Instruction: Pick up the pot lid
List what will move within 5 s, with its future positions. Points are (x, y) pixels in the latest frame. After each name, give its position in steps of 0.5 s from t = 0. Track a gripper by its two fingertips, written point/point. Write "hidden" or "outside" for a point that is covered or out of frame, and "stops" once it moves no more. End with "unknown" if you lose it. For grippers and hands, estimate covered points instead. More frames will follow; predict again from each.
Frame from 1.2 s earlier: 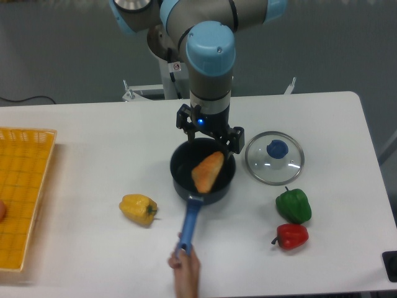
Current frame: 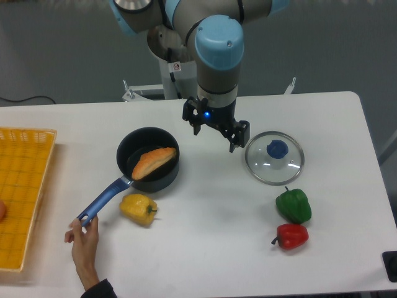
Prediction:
gripper: (232, 148)/(199, 133) (249, 145)/(223, 123) (261, 154)/(237, 131) (276, 146)/(258, 121) (287, 162)/(272, 136) (290, 168)/(283, 139) (287, 165)/(286, 135) (277, 176)/(279, 147) (285, 167)/(290, 139) (271, 160)/(278, 134) (273, 163)/(279, 136)

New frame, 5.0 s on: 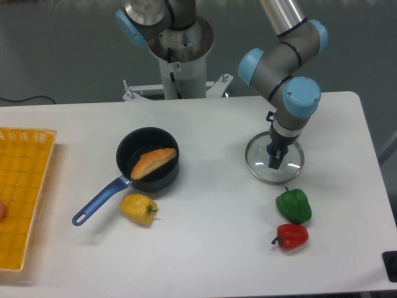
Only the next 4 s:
glass pot lid with blue knob: (274, 158) (273, 161) (273, 161) (273, 160) (274, 160) (274, 161) (268, 165) (259, 170) (251, 169)
gripper: (273, 163)/(279, 136) (271, 168)/(277, 142) (272, 165)/(279, 138) (273, 164)/(278, 141) (275, 162)/(278, 144) (276, 159)/(278, 147) (272, 164)/(272, 152) (261, 170)/(259, 157) (252, 168)/(248, 156)

